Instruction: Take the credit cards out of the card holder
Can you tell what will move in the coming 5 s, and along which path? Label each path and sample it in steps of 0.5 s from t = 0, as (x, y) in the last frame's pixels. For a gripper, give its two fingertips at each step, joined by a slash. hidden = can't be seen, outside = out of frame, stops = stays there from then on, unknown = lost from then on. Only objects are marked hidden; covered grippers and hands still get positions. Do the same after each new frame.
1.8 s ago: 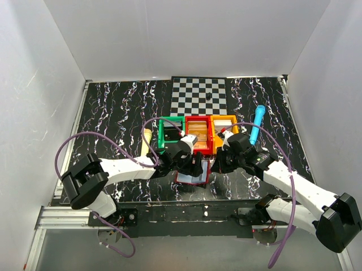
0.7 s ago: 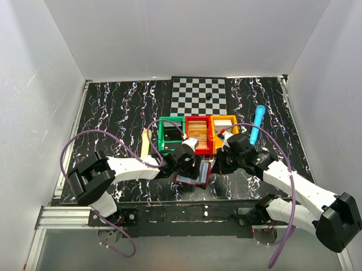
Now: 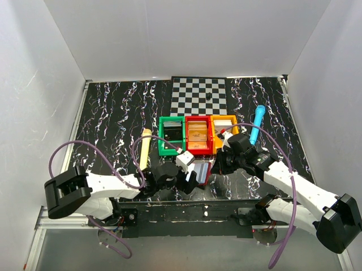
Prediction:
red card holder: (194, 172) (194, 172) (195, 171) (197, 170) (198, 169) (198, 169) (198, 169) (201, 171) (204, 172) stops
silver credit card: hidden hidden hidden hidden hidden (191, 165) (192, 166) (194, 169) (195, 172) stops
robot's left gripper: (187, 173)/(198, 183) (186, 176)/(196, 185) (185, 173)/(196, 182) (183, 171)/(194, 180) (183, 169)/(195, 178) (178, 167)/(191, 175) (173, 163)/(188, 170) (181, 163)/(194, 171) (185, 164)/(201, 173) (184, 167)/(201, 175) (188, 168)/(201, 174)
robot's right gripper: (211, 171)/(211, 171) (211, 171)/(211, 171) (211, 171)/(211, 171) (211, 171)/(211, 171) (211, 171)/(211, 171) (211, 171)/(211, 171) (212, 172)/(212, 172) (220, 173)/(220, 173) (225, 170)/(225, 170) (223, 167)/(227, 167) (214, 164)/(220, 163)

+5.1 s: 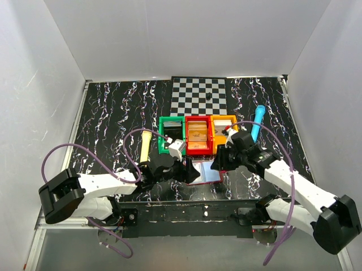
robot's left gripper: (189, 169)/(199, 173) (189, 175)/(193, 177) (188, 176)/(192, 177) (184, 172)/(188, 172) (186, 175)/(189, 175) stops
robot's right gripper: (211, 167)/(216, 167) (212, 173)/(219, 173) (212, 176)/(219, 176) (215, 171)/(222, 171) (200, 169)/(205, 170) (196, 169)/(201, 169) (196, 172)/(200, 172) stops

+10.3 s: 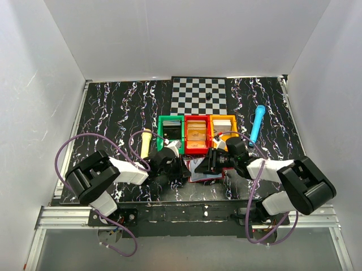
red card holder: (205, 169) (205, 169) (205, 169) (205, 170) (205, 170) (205, 171) (205, 172) (204, 172) (203, 172) (201, 172) (199, 173)
silver credit card: (198, 169) (199, 169) (201, 169) (202, 169) (203, 169) (203, 170) (203, 171) (203, 171) (203, 171) (204, 171) (208, 166)
robot's left gripper: (190, 174)/(191, 174) (190, 174)/(191, 174) (190, 174)/(191, 174) (190, 174)/(191, 174) (189, 175)/(190, 175) (189, 175)/(190, 175) (189, 175)/(190, 175) (188, 176)/(189, 175) (188, 176)/(189, 175) (186, 177)/(187, 177) (179, 175)/(189, 175)
robot's right gripper: (195, 170)/(197, 171) (196, 170)/(198, 171) (197, 170)/(200, 171) (200, 170)/(202, 171) (201, 171)/(203, 172) (202, 172)/(205, 173) (203, 172)/(205, 173) (204, 171)/(205, 172) (205, 171)/(205, 171) (207, 171)/(207, 171) (212, 168)/(212, 168)

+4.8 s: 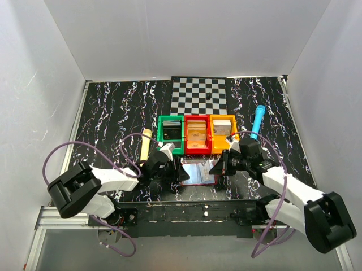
silver credit card: (206, 171) (212, 159) (203, 185) (201, 191) (201, 190) (201, 188) (201, 187) (206, 171) (216, 146) (220, 133) (222, 130)
robot's left gripper: (182, 176)/(189, 176) (175, 156)/(186, 159) (187, 169)/(191, 178) (192, 180)/(191, 188) (194, 190)/(194, 191) (194, 187)/(194, 188) (194, 186)/(194, 187) (191, 177)/(193, 184) (177, 161)/(182, 167) (180, 167)/(185, 172) (180, 173)/(185, 178)
robot's right gripper: (209, 172)/(209, 172) (216, 161)/(216, 161) (207, 191)/(207, 191) (206, 191)/(206, 191) (204, 188)/(205, 186) (202, 180)/(204, 174) (201, 180)/(202, 177) (205, 175)/(205, 175) (217, 144)/(217, 144) (222, 135)/(222, 135) (228, 127)/(228, 127)

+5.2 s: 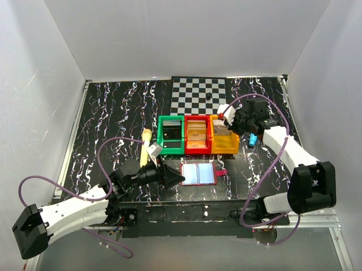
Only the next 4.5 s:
robot's right gripper: (226, 127)/(226, 127) (225, 131)/(225, 131) (222, 134)/(222, 134) (221, 134)/(221, 134) (221, 134)/(221, 134) (220, 132)/(220, 132) (221, 130)/(221, 130) (221, 129)/(222, 124) (221, 124)/(223, 119) (222, 102)/(237, 94)

